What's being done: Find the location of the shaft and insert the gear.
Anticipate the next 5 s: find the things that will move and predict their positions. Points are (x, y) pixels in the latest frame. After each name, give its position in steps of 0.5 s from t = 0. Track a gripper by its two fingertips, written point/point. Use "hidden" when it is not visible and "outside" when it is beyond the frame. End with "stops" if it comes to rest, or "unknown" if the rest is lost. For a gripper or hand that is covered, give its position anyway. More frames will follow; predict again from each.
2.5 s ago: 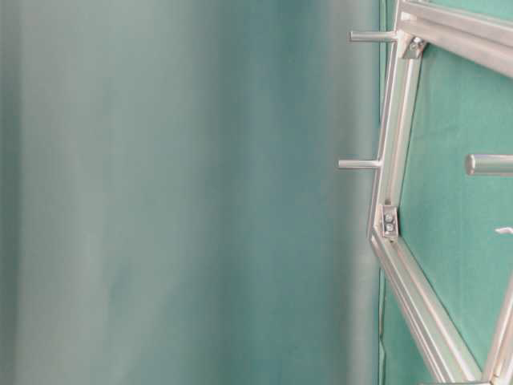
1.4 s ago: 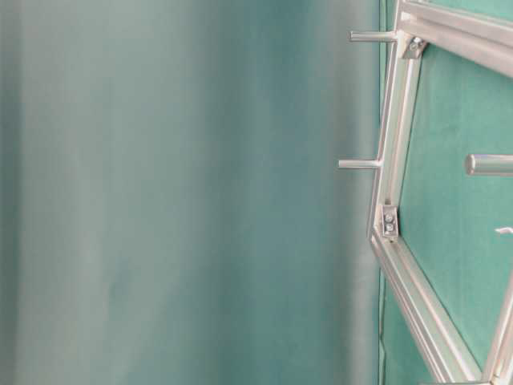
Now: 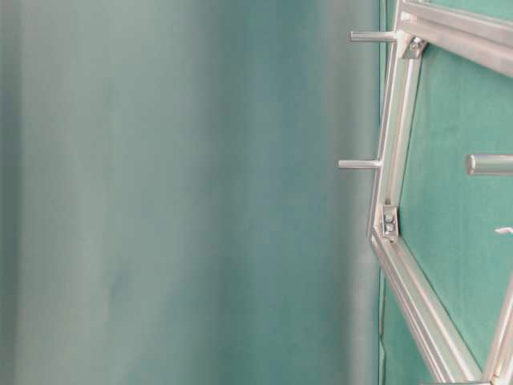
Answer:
blue plastic gear: hidden hidden hidden hidden hidden hidden hidden (421, 0) (375, 0) (398, 73) (439, 120)
black robot gripper: outside outside outside outside outside outside outside outside outside (397, 73)/(358, 99) (434, 108)/(389, 130)

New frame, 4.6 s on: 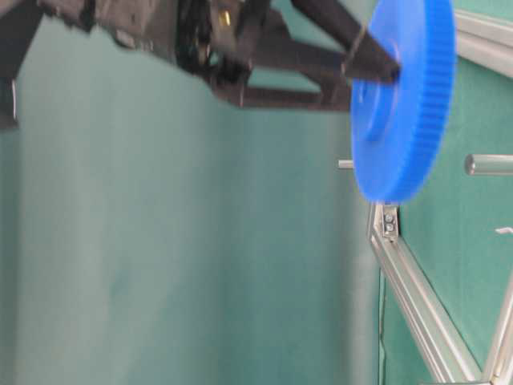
blue plastic gear: (403, 88) (449, 128) (465, 147) (481, 166) (480, 182) (462, 177) (457, 151) (460, 150) (465, 166) (467, 173) (453, 179)
black robot gripper: (397, 73)/(358, 99) (444, 117)/(397, 138) (466, 133)/(410, 155) (489, 149)/(423, 172) (488, 168)/(422, 188) (466, 165)/(408, 182) (468, 131)/(411, 149) (474, 125)/(416, 145) (473, 148)/(413, 166) (475, 157)/(415, 175) (456, 167)/(401, 181)

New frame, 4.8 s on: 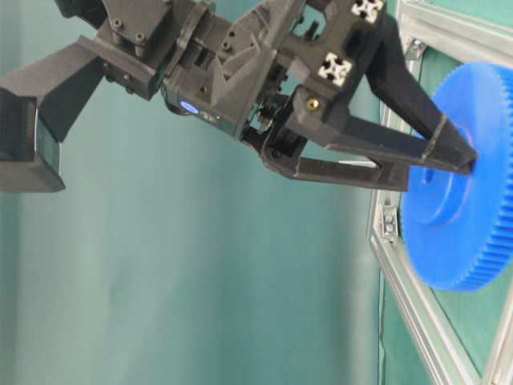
blue plastic gear: (467, 176) (433, 183) (428, 187) (443, 190) (457, 193) (466, 192) (462, 187) (458, 183) (469, 183) (502, 163) (505, 160)
black robot gripper: (474, 161)/(414, 179) (432, 174)/(384, 184) (428, 179)/(382, 185) (444, 183)/(393, 189) (459, 187)/(405, 192) (469, 186)/(413, 191) (464, 181)/(411, 185) (459, 176)/(408, 179) (468, 177)/(418, 179) (508, 157)/(452, 163) (511, 154)/(455, 161)

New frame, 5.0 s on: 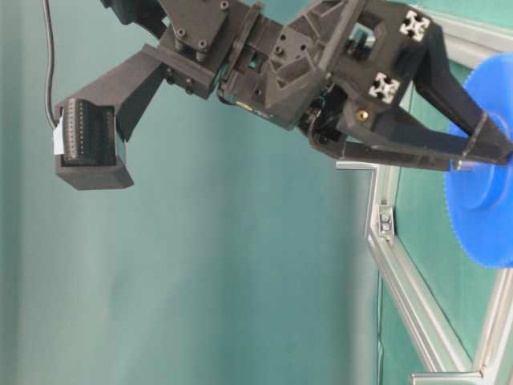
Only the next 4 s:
black robot gripper: (511, 154)/(455, 161) (511, 155)/(471, 162) (511, 155)/(469, 162) (492, 152)/(443, 160) (429, 145)/(384, 155) (325, 135)/(298, 147) (270, 59)/(255, 85) (261, 4)/(249, 26) (285, 0)/(270, 1)

